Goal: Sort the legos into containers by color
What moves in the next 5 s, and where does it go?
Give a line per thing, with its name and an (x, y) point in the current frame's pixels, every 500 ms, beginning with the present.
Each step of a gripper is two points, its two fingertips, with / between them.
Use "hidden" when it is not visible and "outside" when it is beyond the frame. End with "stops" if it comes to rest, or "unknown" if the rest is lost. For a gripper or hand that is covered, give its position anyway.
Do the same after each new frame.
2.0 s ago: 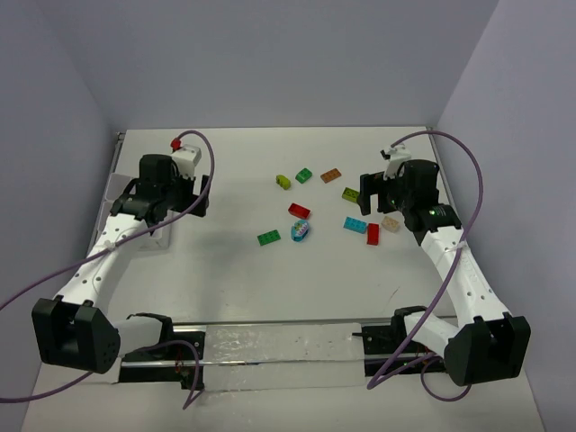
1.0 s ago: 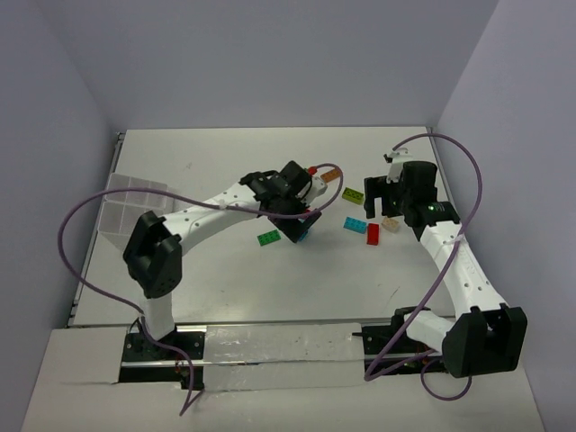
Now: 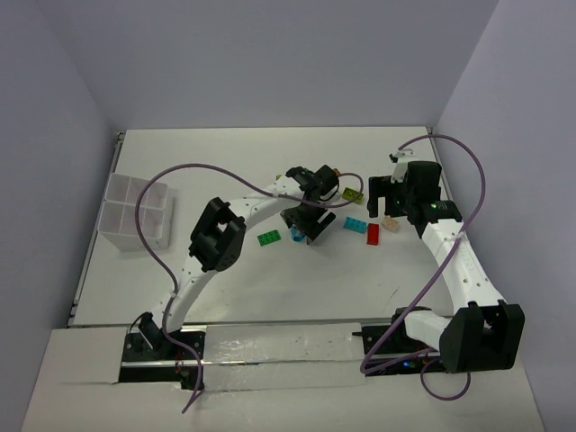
teal oval printed lego: (300, 230) (300, 230) (290, 218) hidden hidden hidden hidden hidden hidden hidden (121, 193)
robot's left gripper: (291, 229)/(309, 243) (294, 226)/(311, 239) (294, 226)/(304, 235) (221, 159)/(237, 163) (122, 167)/(139, 164) (96, 165)/(110, 158) (110, 170)/(124, 165) (114, 170)/(130, 169) (113, 168)/(129, 169) (110, 172)/(126, 173) (105, 174)/(130, 176)
robot's right gripper: (369, 205)/(399, 202) (369, 205)/(399, 202) (368, 205)/(398, 202) (367, 201)/(397, 198) (359, 201)/(388, 197) (358, 200)/(386, 196) stops

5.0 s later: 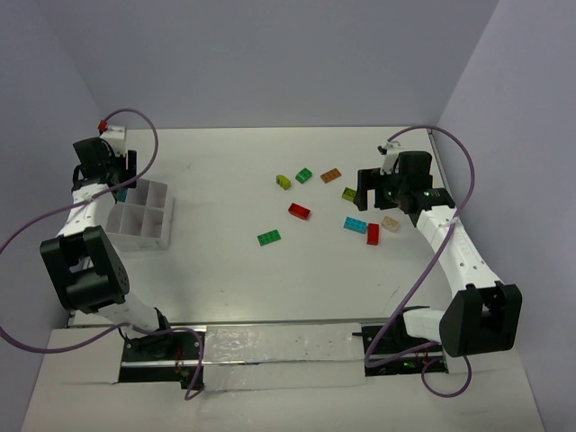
blue rectangular lego brick: (356, 225) (356, 225) (356, 225) (356, 225) (351, 230) (297, 222) (265, 216) (255, 215) (246, 212) (227, 202) (152, 177)
robot's left gripper: (105, 174)/(130, 176) (118, 146)/(145, 151) (181, 164)/(200, 175) (193, 170)/(210, 181) (195, 173)/(211, 181) (203, 180)/(218, 180) (223, 202)/(235, 199) (236, 207)/(244, 202) (244, 211)/(248, 207) (229, 205)/(231, 203) (146, 174)/(153, 175)
robot's right gripper: (354, 200)/(382, 196) (355, 202)/(382, 196) (351, 212)/(369, 199) (349, 232)/(361, 216) (353, 236)/(357, 229) (304, 222)/(309, 212) (267, 223)/(272, 213) (257, 222)/(262, 211) (250, 220)/(255, 209) (246, 229)/(260, 201) (278, 212)/(296, 190)

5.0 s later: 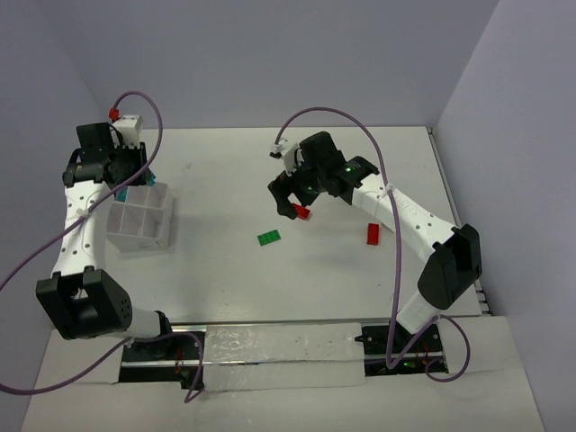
blue rectangular lego brick: (147, 175) (119, 179) (120, 189) (121, 195) (121, 195) hidden hidden hidden hidden hidden (121, 195)
lime rectangular lego brick: hidden hidden hidden hidden hidden hidden (353, 195) (343, 196) (296, 198) (247, 212) (236, 215)
robot's left gripper: (143, 174)/(150, 175) (115, 173)/(122, 174) (109, 183)/(118, 183) (99, 171)/(121, 172) (115, 169)/(137, 171) (163, 175)/(181, 182) (172, 179)/(189, 186) (176, 179)/(190, 183) (197, 195)/(209, 191) (209, 202)/(217, 195) (226, 209)/(232, 203)
robot's right gripper: (278, 212)/(297, 190) (280, 213)/(298, 192) (280, 214)/(298, 193) (280, 215)/(299, 194) (314, 222)/(334, 204) (346, 198)/(366, 181) (346, 204)/(361, 187) (352, 201)/(357, 195) (285, 203)/(289, 193) (247, 218)/(251, 207) (240, 220)/(243, 209)

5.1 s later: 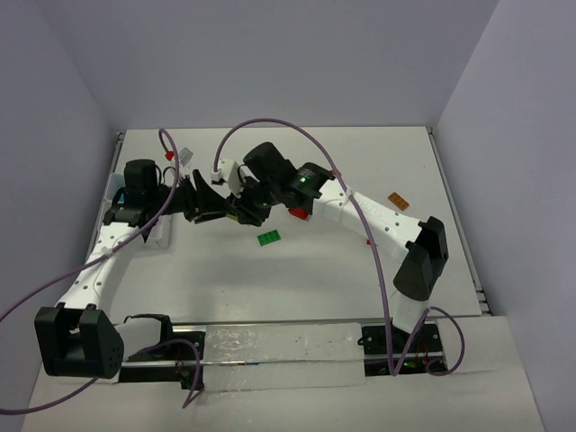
lime rectangular lego brick: (235, 216) (234, 214) (180, 184) (140, 185) (137, 188) (138, 190) (139, 196) stops
robot's left gripper: (228, 212)/(234, 206) (234, 210)/(235, 208) (174, 170)/(179, 171) (139, 177)/(144, 183) (135, 181)/(137, 188) (138, 185)/(139, 191) (136, 181)/(136, 197) (135, 155)/(139, 177) (154, 149)/(169, 171) (158, 151)/(173, 171) (156, 150)/(171, 162)
robot's right gripper: (239, 221)/(243, 210) (235, 219)/(239, 206) (241, 220)/(255, 193) (255, 209)/(269, 185) (256, 212)/(270, 188) (256, 212)/(270, 188) (257, 211)/(271, 188) (266, 203)/(284, 183) (267, 192)/(285, 177) (275, 187)/(290, 178) (282, 190)/(287, 187)

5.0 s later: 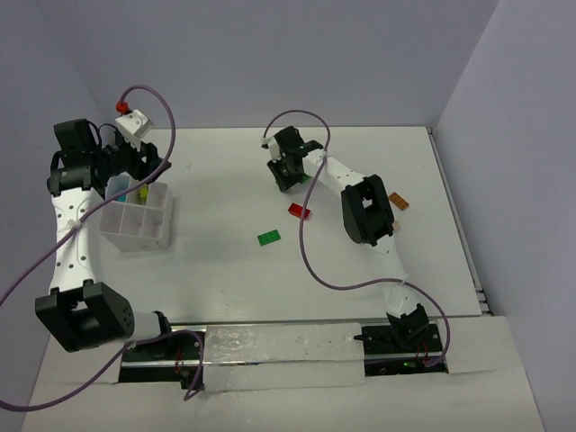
lime curved lego: hidden (262, 182) (229, 204) (228, 206) (222, 202) (185, 187) (139, 194) (133, 195) (137, 195) (141, 195) (141, 195)
robot's left gripper: (156, 150)/(171, 162) (185, 189)/(198, 187) (209, 197)/(216, 190) (225, 203)/(230, 195) (228, 205)/(231, 201) (163, 171)/(172, 172) (134, 187)/(144, 189) (128, 188)/(139, 190) (128, 189)/(142, 192) (126, 169)/(145, 173) (158, 162)/(177, 169)
robot's right gripper: (282, 190)/(287, 187) (265, 192)/(269, 187) (234, 213)/(238, 207) (233, 215)/(236, 208) (231, 219)/(236, 206) (249, 213)/(264, 191) (256, 210)/(272, 189) (257, 210)/(272, 189) (258, 208)/(274, 188) (293, 203)/(312, 187) (345, 222)/(369, 213)

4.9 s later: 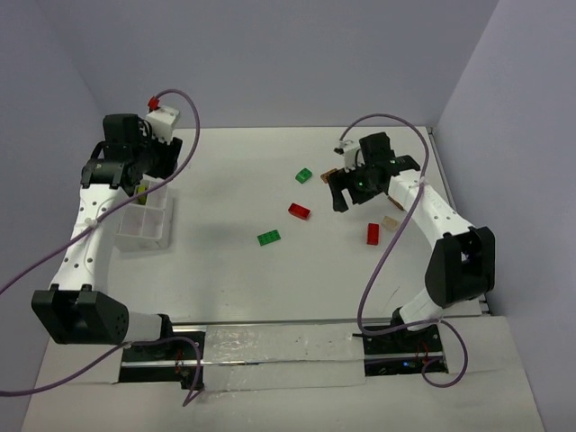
red rectangular lego brick: (373, 234) (372, 234) (371, 235) (351, 227) (304, 217) (258, 220) (250, 220) (236, 206) (186, 175) (157, 175) (157, 186)
robot's left gripper: (157, 157)/(176, 165) (155, 159)/(174, 165) (151, 152)/(171, 157) (155, 151)/(174, 154) (211, 190)/(222, 191) (238, 207)/(244, 206) (248, 214)/(253, 213) (245, 212)/(248, 212) (181, 167)/(186, 169) (157, 173)/(159, 179) (157, 182)/(157, 189)
robot's right gripper: (334, 209)/(357, 197) (359, 232)/(383, 227) (359, 240)/(380, 238) (362, 238)/(372, 238) (294, 218)/(302, 212) (258, 226)/(264, 216) (253, 227)/(259, 216) (250, 236)/(265, 208) (284, 200)/(304, 183) (285, 205)/(305, 189) (286, 207)/(306, 192)

